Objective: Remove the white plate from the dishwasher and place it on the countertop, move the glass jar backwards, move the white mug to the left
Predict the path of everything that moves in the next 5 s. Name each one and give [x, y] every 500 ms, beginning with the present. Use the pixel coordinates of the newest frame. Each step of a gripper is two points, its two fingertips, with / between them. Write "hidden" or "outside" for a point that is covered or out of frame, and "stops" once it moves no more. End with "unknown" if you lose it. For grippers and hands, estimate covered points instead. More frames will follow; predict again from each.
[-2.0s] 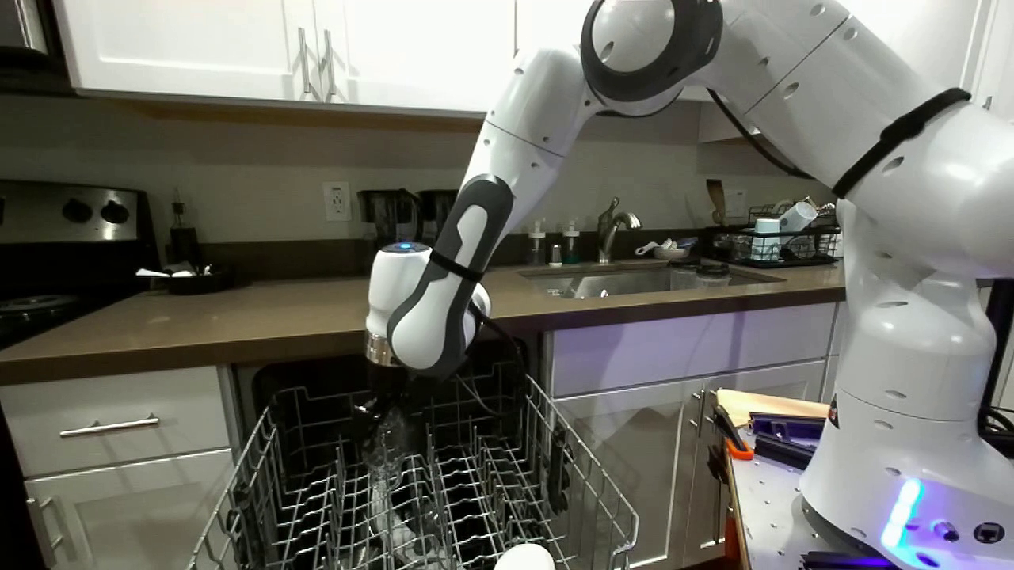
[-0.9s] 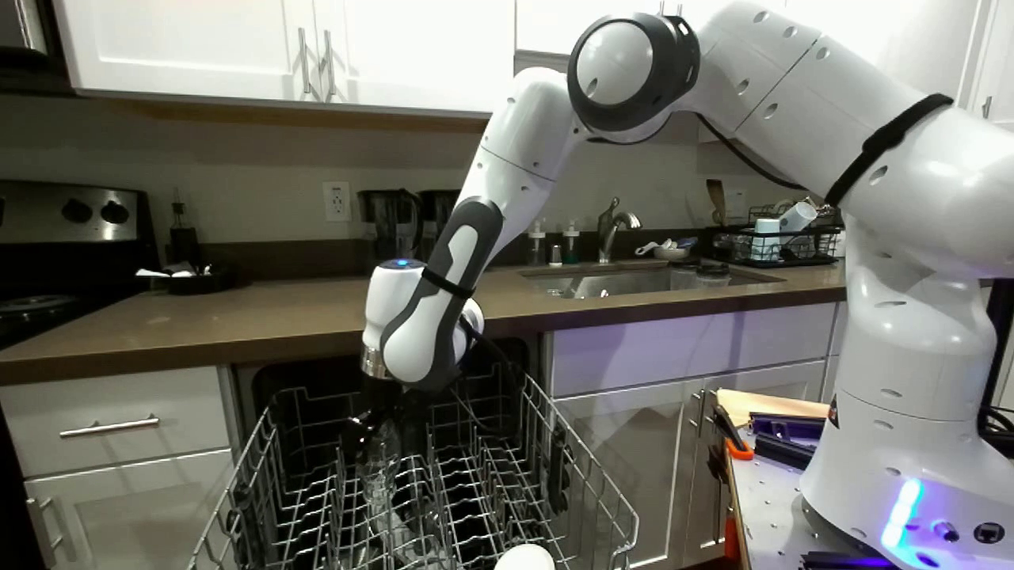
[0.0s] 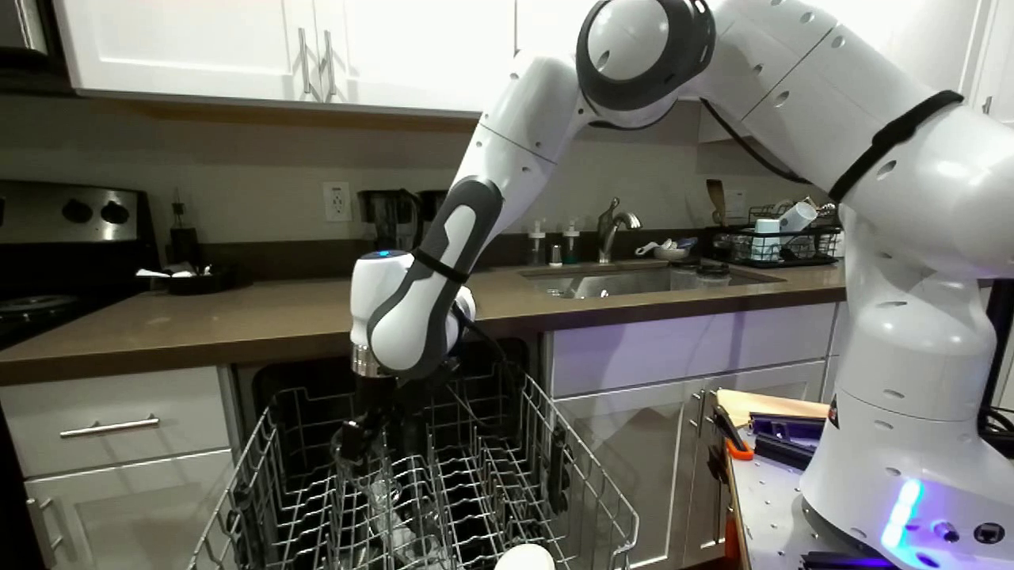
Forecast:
gripper: [394, 442]/[362, 473] [403, 439]/[374, 477] [444, 462]/[417, 515] [488, 478]/[463, 528] [500, 506]/[474, 552] [502, 514]/[476, 560] [505, 524]/outside [518, 521]/outside [524, 530]/outside [547, 549]/outside [556, 561]/outside

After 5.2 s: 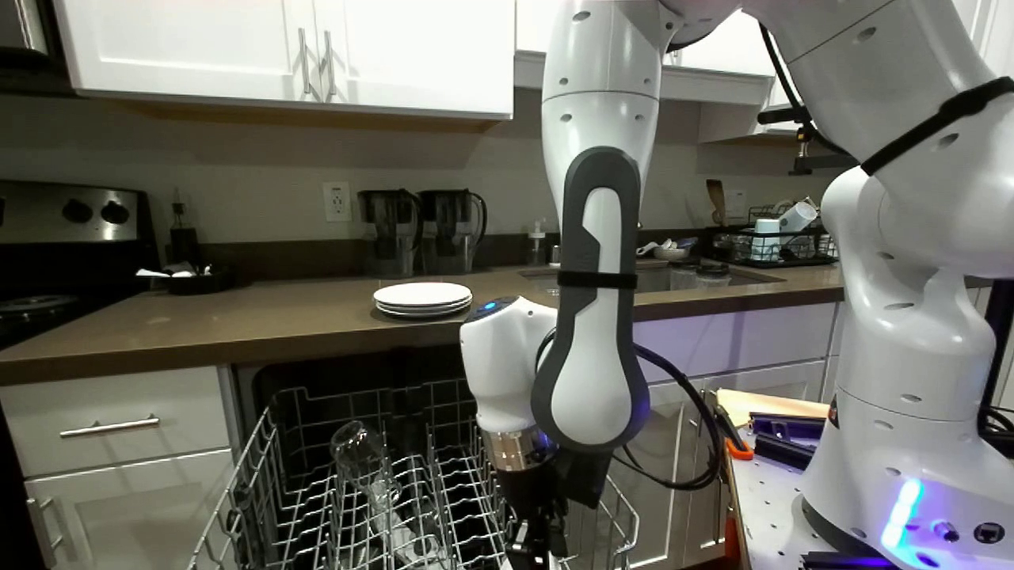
gripper: [560, 557]/outside [575, 552]/outside [575, 565]/outside [576, 560]/outside [567, 548]/outside [576, 543]/outside [582, 553]/outside [576, 568]/outside outside outside outside

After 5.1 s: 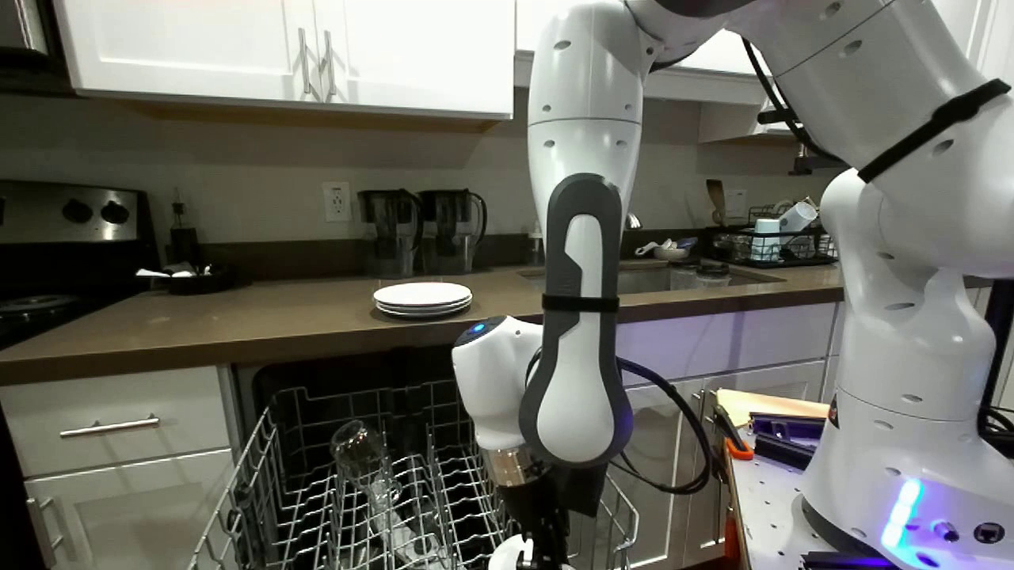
white mug: [524, 564] [536, 556] [533, 539] [523, 521] [510, 510] [496, 500] [472, 484] [424, 457] [385, 446] [357, 448] [340, 453]
gripper: outside [572, 559]/outside [567, 533]/[564, 544] [556, 510]/[553, 521] [528, 486]/[525, 496] [520, 483]/[517, 493] [509, 477]/[505, 486] [457, 443]/[454, 452] [415, 439]/[410, 448] [388, 445]/[382, 453] [368, 449]/[362, 457]

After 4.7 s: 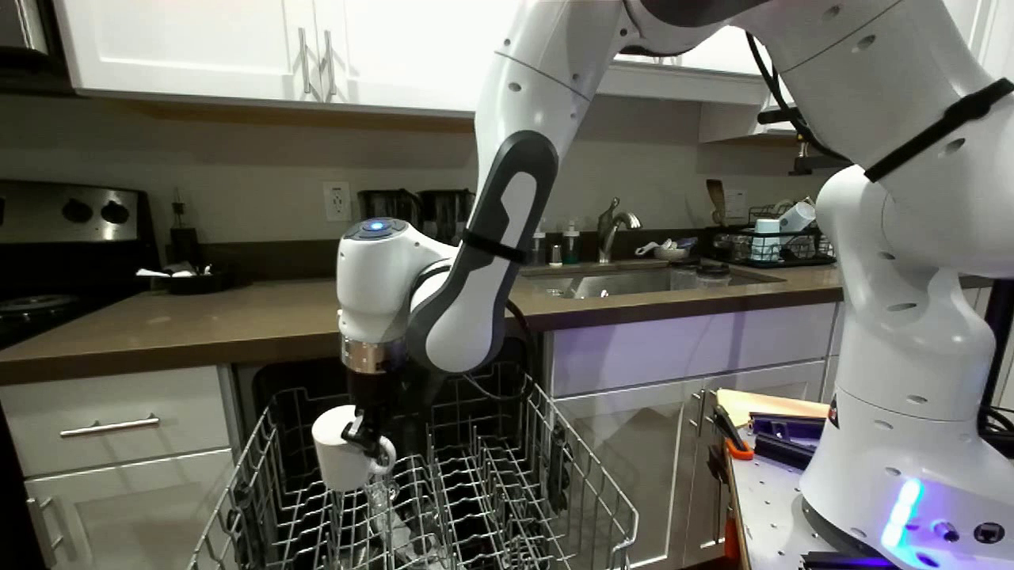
white mug: [347, 448] [337, 455] [330, 463] [327, 474] [324, 485] [324, 493] [326, 500] [328, 506] [331, 516] stops
gripper: [379, 446]/[374, 454] [365, 450]/[359, 459] [364, 465]/[357, 473] [360, 476]/[353, 483] [354, 485]/[347, 493] [355, 493]/[348, 501] [356, 500]/[350, 508] [357, 505]/[351, 513] [362, 492]/[343, 516] [360, 470]/[325, 510] [375, 475]/[342, 522]

